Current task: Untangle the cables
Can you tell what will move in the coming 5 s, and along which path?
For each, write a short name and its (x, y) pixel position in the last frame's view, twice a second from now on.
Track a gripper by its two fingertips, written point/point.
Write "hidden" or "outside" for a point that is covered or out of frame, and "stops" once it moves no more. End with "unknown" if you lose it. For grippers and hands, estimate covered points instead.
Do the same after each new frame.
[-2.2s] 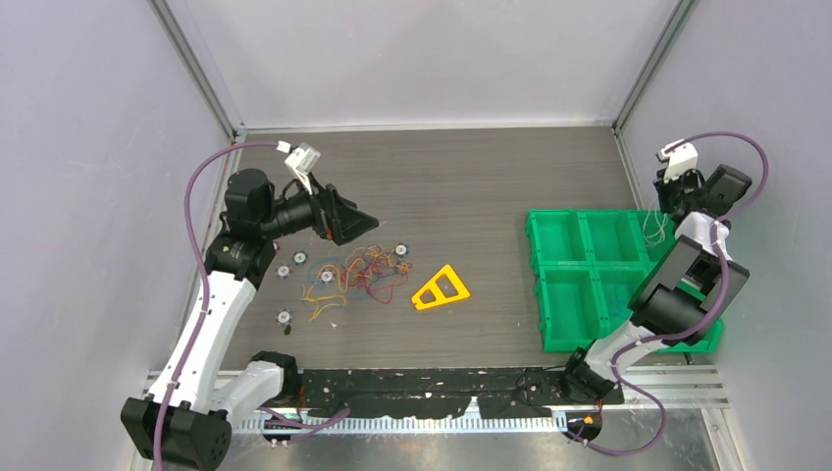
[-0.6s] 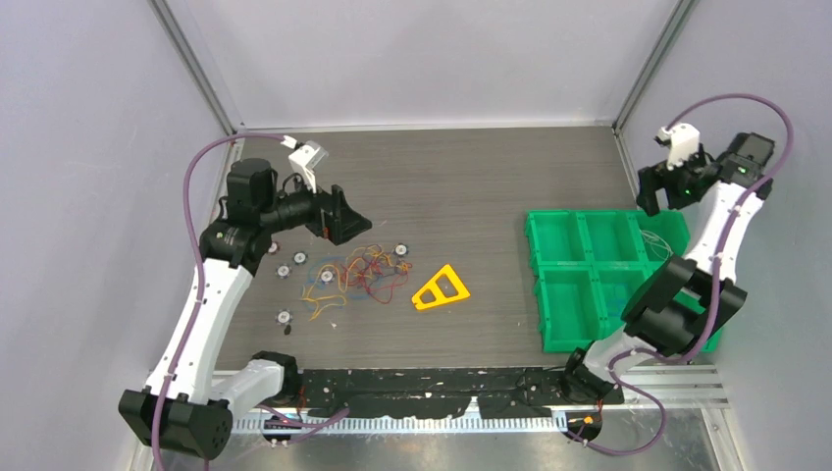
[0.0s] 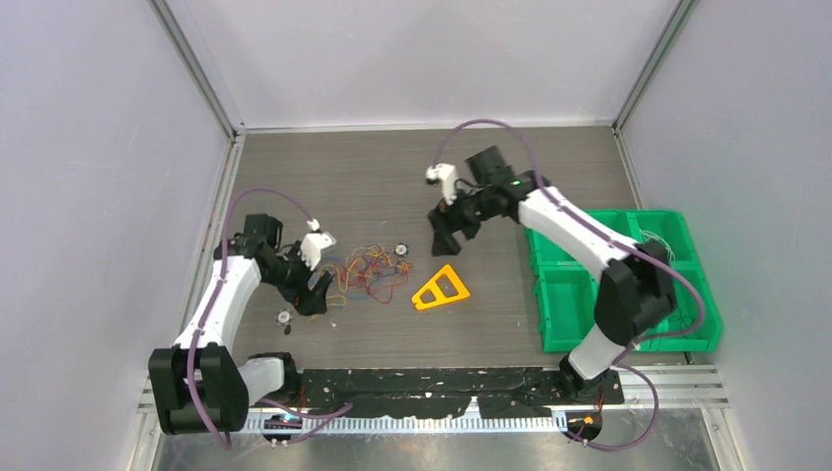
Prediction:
yellow cable: (335, 282) (335, 282) (329, 256) (280, 174) (268, 151) (303, 169) (382, 216) (388, 221) (397, 215) (451, 194) (571, 203)
orange cable: (380, 264) (380, 264) (383, 262) (391, 259) (396, 259) stops
robot's left gripper: (309, 287)/(326, 309) (324, 288)/(330, 308) (312, 250)/(313, 251) (253, 136)/(255, 137) (212, 66)/(213, 67) (314, 142)/(315, 143) (383, 186)/(383, 187) (393, 189)/(393, 190) (393, 187)/(393, 188) (386, 183)/(395, 211) (379, 200)/(390, 229)
robot's right gripper: (434, 253)/(449, 231) (377, 276)/(394, 256) (392, 264)/(393, 263) (405, 261)/(406, 261) (403, 267)/(410, 255) (416, 196)/(433, 161) (406, 196)/(414, 160) (395, 177)/(396, 165) (397, 180)/(397, 178) (468, 141)/(469, 140) (576, 186)/(577, 186)

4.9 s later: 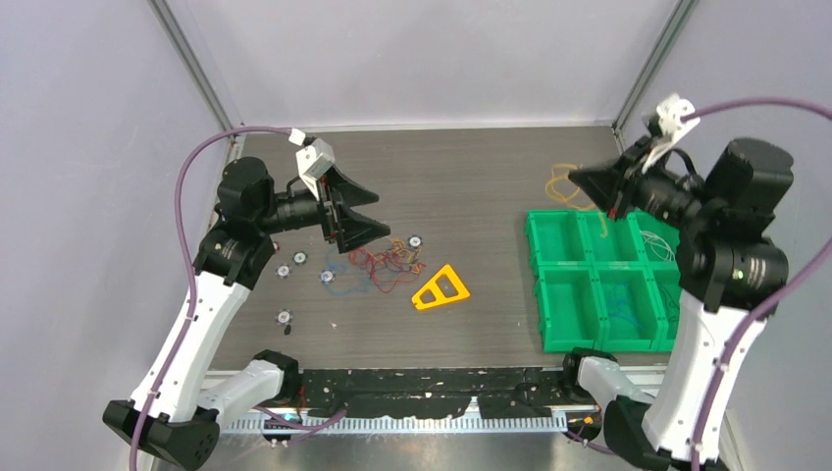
yellow cable: (573, 193) (553, 288) (569, 269) (587, 256) (602, 250) (592, 252) (577, 253) (572, 262) (583, 243) (570, 249) (539, 254)
robot's left gripper: (380, 198)/(390, 227) (376, 211)/(386, 242) stops
robot's right gripper: (573, 171)/(574, 170) (589, 250)/(589, 249) (593, 241)/(594, 240) (609, 219)/(610, 218) (608, 232)/(609, 232) (600, 224)/(601, 224) (595, 231)/(596, 231) (598, 239)/(599, 238) (615, 216)/(616, 216) (594, 212)/(595, 211) (550, 229)/(551, 229)

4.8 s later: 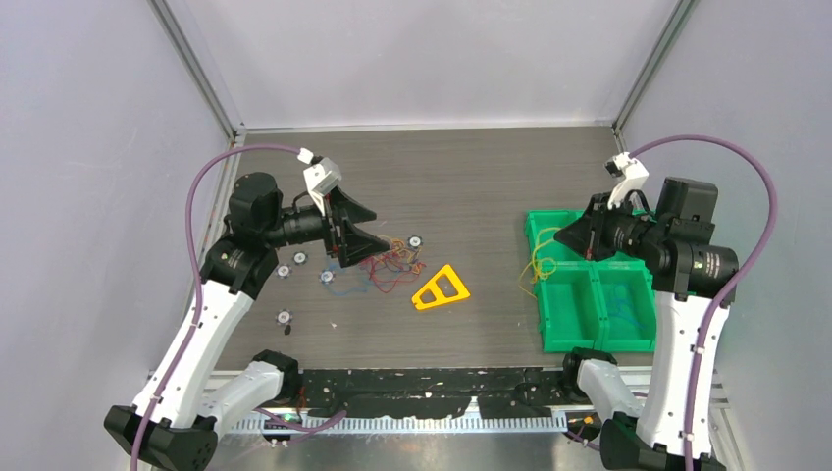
yellow cable: (539, 263) (538, 234) (555, 259) (569, 282) (568, 294) (567, 306) hidden hidden (567, 307) stops
red cable: (382, 267) (382, 267) (382, 267) (382, 267) (382, 267) (382, 267) (382, 267) (382, 267) (375, 245) (329, 189) (290, 143)
blue cable: (354, 268) (354, 268) (354, 268) (354, 268) (354, 268) (354, 268) (354, 268) (354, 268) (358, 268) (368, 269) (372, 271)
robot's left gripper: (377, 216)/(389, 243) (377, 216)/(389, 244) (377, 217)/(389, 244) (376, 218)/(389, 245) (373, 222)/(387, 248) (355, 230)/(376, 248) (351, 244)/(364, 245) (358, 254)/(364, 253) (341, 223)/(342, 223) (281, 129)/(282, 130) (227, 64)/(229, 65)
robot's right gripper: (557, 234)/(558, 234) (562, 201)/(563, 201) (590, 213)/(591, 212) (570, 260)/(571, 260) (572, 288)/(573, 288) (563, 271)/(589, 250) (465, 235)/(483, 217) (384, 247)/(402, 230) (399, 252)/(401, 249) (403, 250)/(404, 249) (408, 250)/(408, 250)

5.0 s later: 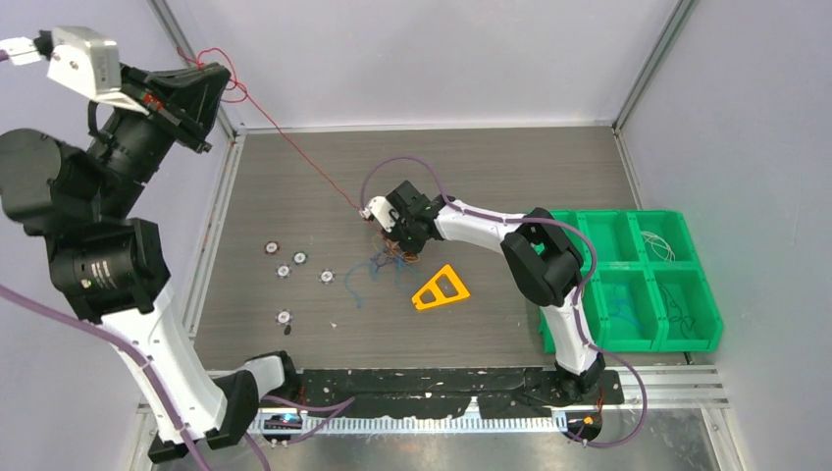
red cable: (286, 139) (253, 147) (298, 177) (320, 198) (319, 192) (319, 186) (363, 196) (388, 192) (382, 167) (405, 144) (408, 125)
blue cable: (372, 271) (377, 275) (384, 276) (385, 278) (385, 278) (385, 278) (378, 233) (375, 219) (362, 241) (355, 255) (349, 258)
orange cable: (398, 252) (405, 260) (418, 264) (421, 261) (419, 262) (417, 263) (402, 244) (388, 234) (361, 250) (349, 260) (339, 254)
robot's left gripper: (223, 62)/(225, 63) outside (235, 93)/(237, 93) (256, 114)/(257, 114) (248, 93)/(249, 93) (250, 108)/(251, 108) (283, 188)/(305, 191) (355, 188)/(372, 209) (354, 249)/(360, 255) (331, 266)/(337, 270) (318, 269)/(322, 271)
robot's right gripper: (408, 250)/(408, 249) (411, 250)/(412, 249) (420, 254)/(427, 239) (381, 219)/(397, 190) (363, 286)/(370, 259) (358, 262)/(358, 261) (363, 166)/(363, 165) (354, 163)/(354, 163) (368, 123)/(368, 122) (412, 57)/(412, 57) (460, 26)/(461, 26)

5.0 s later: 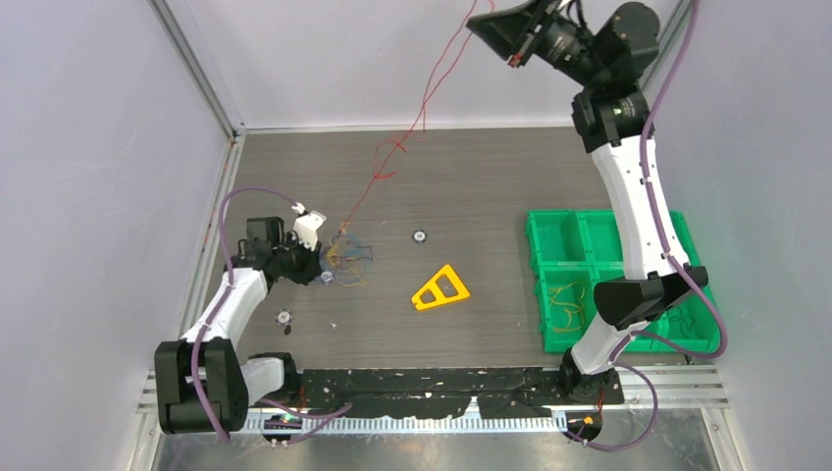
red cable: (407, 124) (547, 98) (463, 133) (481, 164) (493, 188) (463, 181) (457, 183) (472, 189) (489, 195) (476, 184) (495, 180)
blue cable: (348, 258) (341, 255) (332, 264) stops
orange cable: (338, 252) (341, 267) stops
robot's left gripper: (317, 268)/(321, 270) (307, 267)/(311, 269) (296, 210)/(327, 231) (382, 174)/(398, 219) (478, 174)/(487, 211) (469, 200)/(478, 224) (450, 200)/(456, 231) (444, 182)/(458, 223) (470, 182)/(481, 218) (483, 202)/(485, 233) (482, 198)/(482, 242)
robot's right gripper: (469, 21)/(470, 21) outside (503, 51)/(503, 50) (501, 115)/(501, 114) (488, 134)/(488, 133) (490, 107)/(489, 107) (506, 88)/(506, 88) (496, 103)/(496, 102) (496, 101)/(495, 100) (500, 86)/(499, 86) (498, 84)/(498, 83)

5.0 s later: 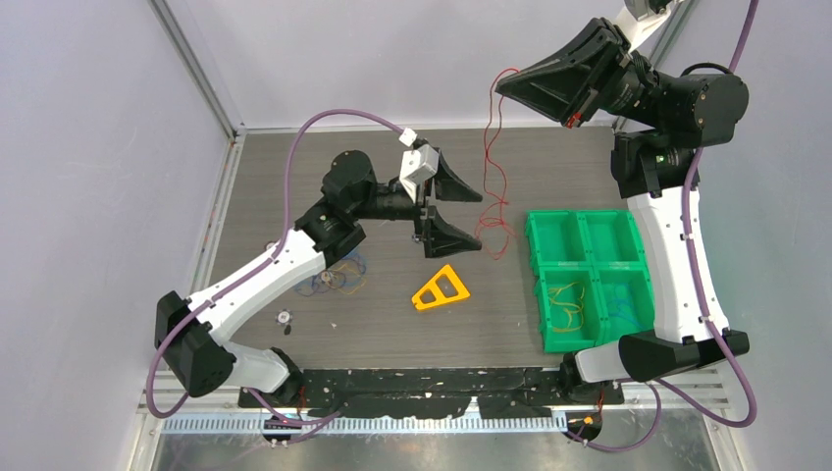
red cable: (495, 180) (487, 183) (478, 175) (460, 169) (437, 181) (437, 190) (426, 200) (449, 211) (454, 206) (438, 195) (431, 199)
robot's left gripper: (482, 199)/(482, 243) (486, 199)/(490, 240) (484, 220)/(484, 221) (445, 171)/(445, 172) (453, 142)/(454, 144) (442, 158)/(443, 158) (440, 163)/(441, 163) (457, 192)/(457, 193) (462, 181)/(462, 182) (456, 146)/(456, 147) (455, 144)/(456, 145)
robot's right gripper: (498, 84)/(498, 83) (494, 84)/(494, 83) (516, 66)/(516, 65) (531, 154)/(531, 154) (461, 227)/(461, 227) (485, 196)/(506, 172) (474, 173)/(501, 133) (453, 207)/(463, 155) (448, 225)/(454, 173) (428, 187)/(442, 160) (437, 164)/(437, 163)

